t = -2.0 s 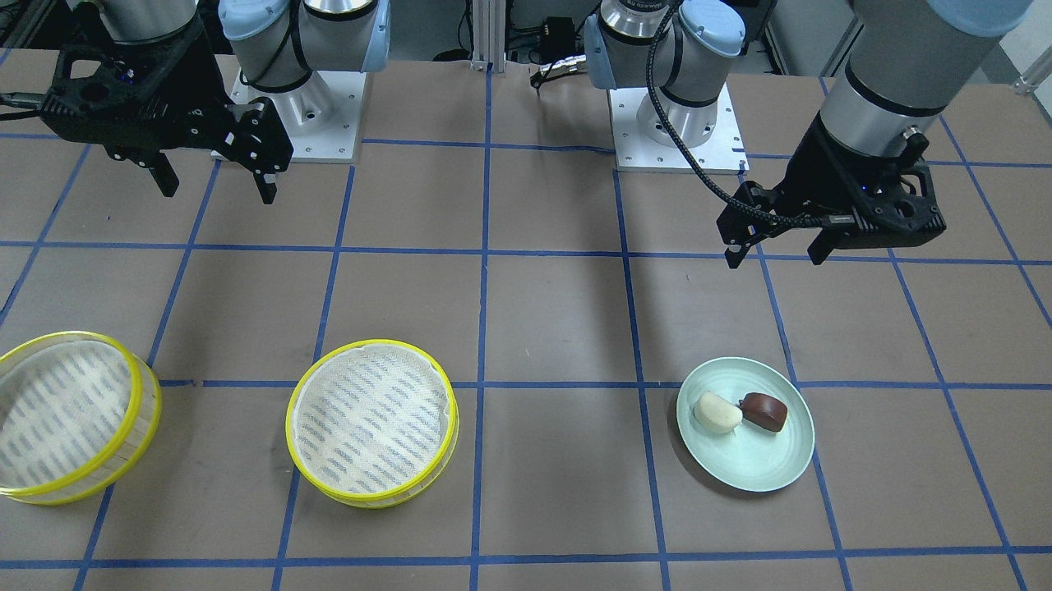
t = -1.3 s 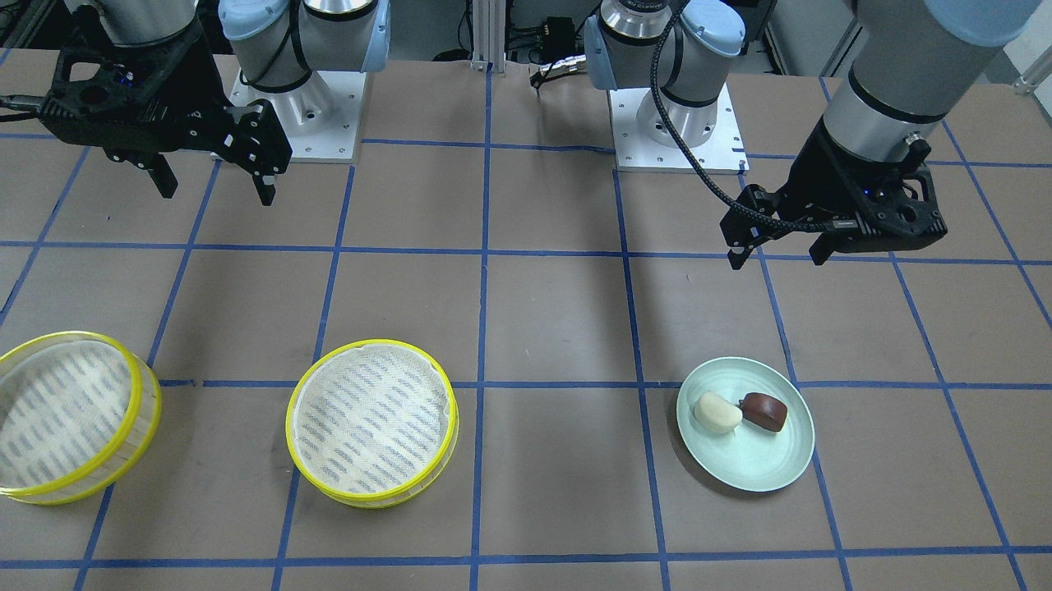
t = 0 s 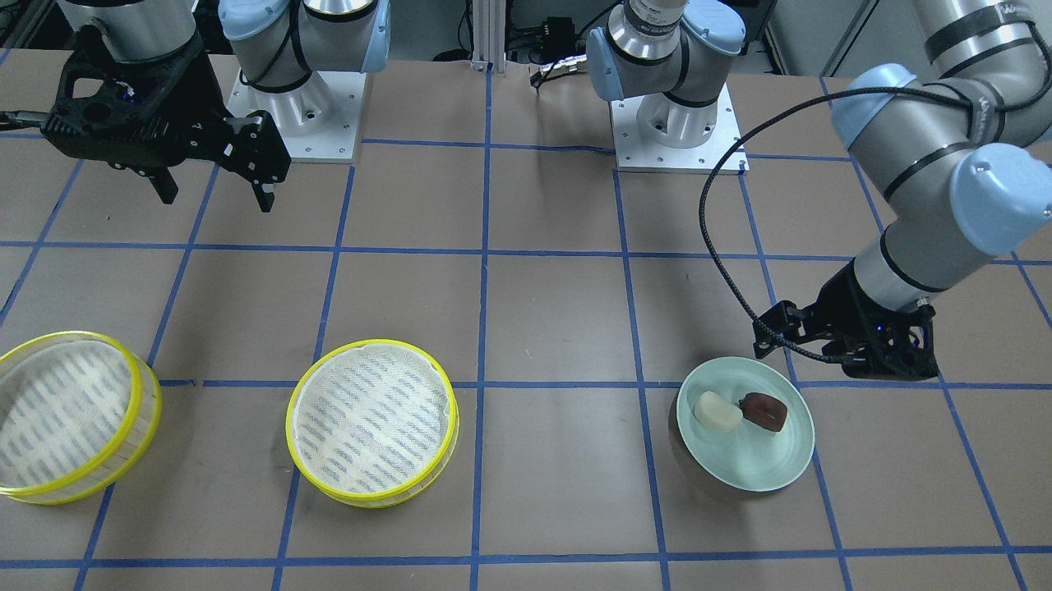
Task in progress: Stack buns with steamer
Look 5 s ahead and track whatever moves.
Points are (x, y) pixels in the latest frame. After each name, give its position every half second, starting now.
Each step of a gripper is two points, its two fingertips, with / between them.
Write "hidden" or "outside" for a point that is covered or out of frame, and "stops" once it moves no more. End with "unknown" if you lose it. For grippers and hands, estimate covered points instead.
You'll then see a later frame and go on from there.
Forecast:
white bun: (717, 412) (717, 412) (717, 412) (717, 412) (687, 414) (601, 420) (516, 426) (440, 415) (422, 412) stops
robot's left gripper: (820, 355)/(757, 352) (785, 412)/(728, 398) (763, 428)/(711, 409) (739, 426)/(694, 408) (720, 422)/(713, 420) (681, 437)/(674, 436) (540, 437)/(535, 437) (444, 421)/(439, 421) (431, 415)/(406, 415) (453, 411)/(394, 413) (587, 420)/(520, 418)
robot's right gripper: (266, 206)/(178, 199) (265, 208)/(177, 200) (262, 208)/(174, 200) (262, 208)/(174, 200) (261, 208)/(173, 200) (261, 208)/(173, 200) (261, 208)/(173, 200) (239, 212)/(150, 204) (121, 238)/(30, 231) outside outside

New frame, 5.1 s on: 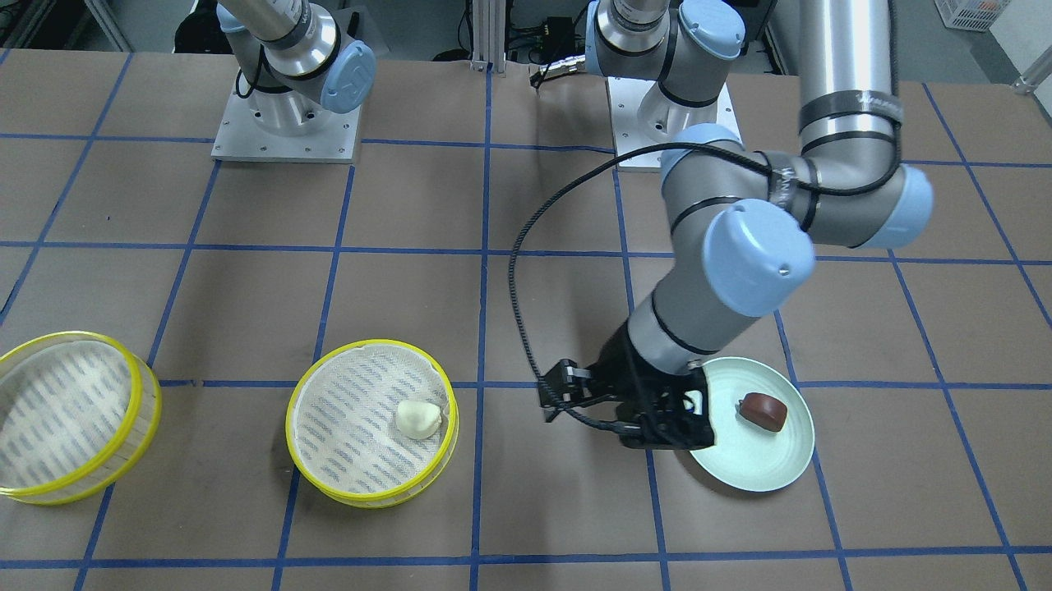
brown bun: (763, 410) (763, 410) (763, 411) (763, 413) (761, 416) (760, 420) (769, 426) (772, 428) (757, 420) (742, 412) (724, 406)
yellow-rimmed steamer tray: (69, 415) (69, 415) (69, 415) (69, 415) (69, 415) (69, 415) (73, 416) (101, 416) (203, 410) (305, 404) (362, 401)
robot's left gripper: (611, 420)/(545, 418) (764, 418)/(696, 414) (785, 415)/(723, 412) (790, 409)/(729, 406) (782, 407)/(725, 400) (774, 416)/(722, 408) (763, 420)/(756, 419) (752, 426)/(748, 426) (712, 417)/(712, 417) (706, 411)/(706, 411) (699, 409)/(699, 409)
robot's right gripper: outside outside outside outside outside outside outside outside (125, 415)/(118, 415) (271, 395)/(264, 394) (276, 390)/(269, 390)

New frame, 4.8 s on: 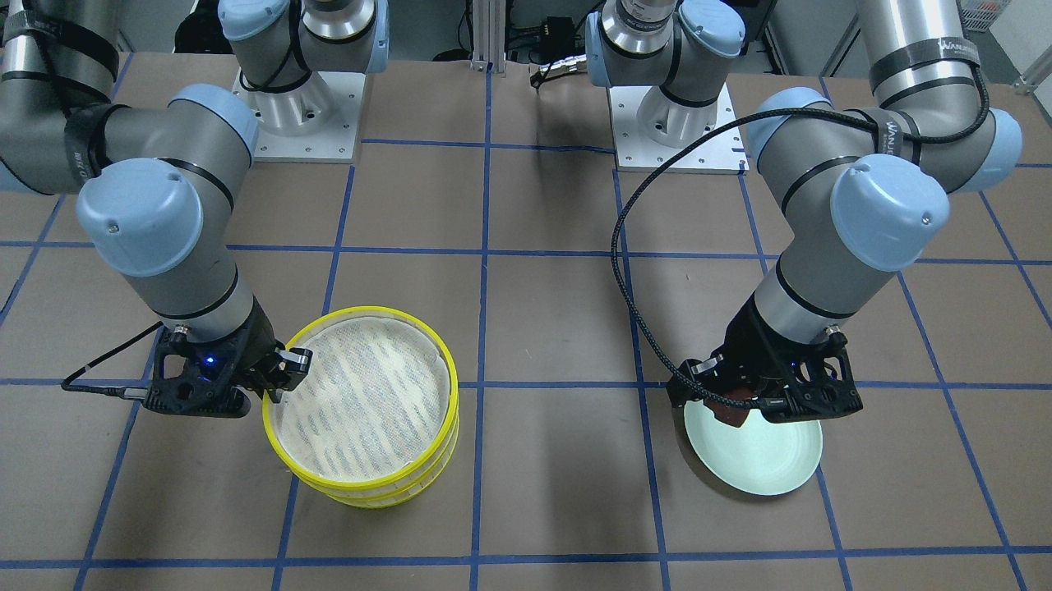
brown bun: (733, 407) (713, 405) (690, 403) (660, 400) (645, 401) (639, 403) (624, 404) (531, 389) (437, 373) (401, 387) (375, 406)
robot's left gripper: (704, 409)/(704, 409) (688, 408)/(688, 408) (663, 406)/(663, 406) (635, 404)/(635, 404) (627, 406)/(627, 406) (624, 409)/(624, 409) (606, 410)/(606, 410) (505, 390)/(505, 390) (420, 375)/(420, 375) (391, 384)/(384, 383) (407, 377)/(353, 373)
robot's right gripper: (280, 392)/(273, 391) (278, 390)/(272, 389) (284, 391)/(278, 390) (281, 397)/(274, 397) (282, 397)/(275, 397) (286, 397)/(278, 397) (292, 399)/(258, 397) (268, 366)/(187, 359) (258, 277)/(167, 271) (283, 230)/(192, 229) (289, 216)/(201, 214)

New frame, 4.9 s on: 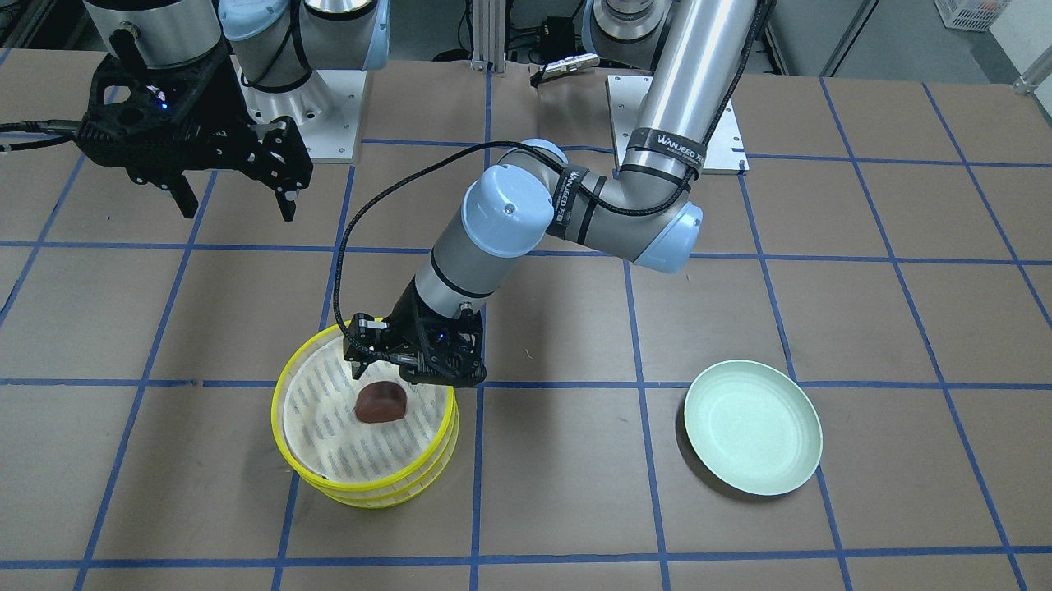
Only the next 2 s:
brown bun: (380, 402) (351, 425) (322, 447) stops
robot's left gripper: (406, 380)/(357, 376) (420, 374)/(351, 370) (530, 386)/(459, 382) (713, 365)/(640, 363) (793, 256)/(713, 256)

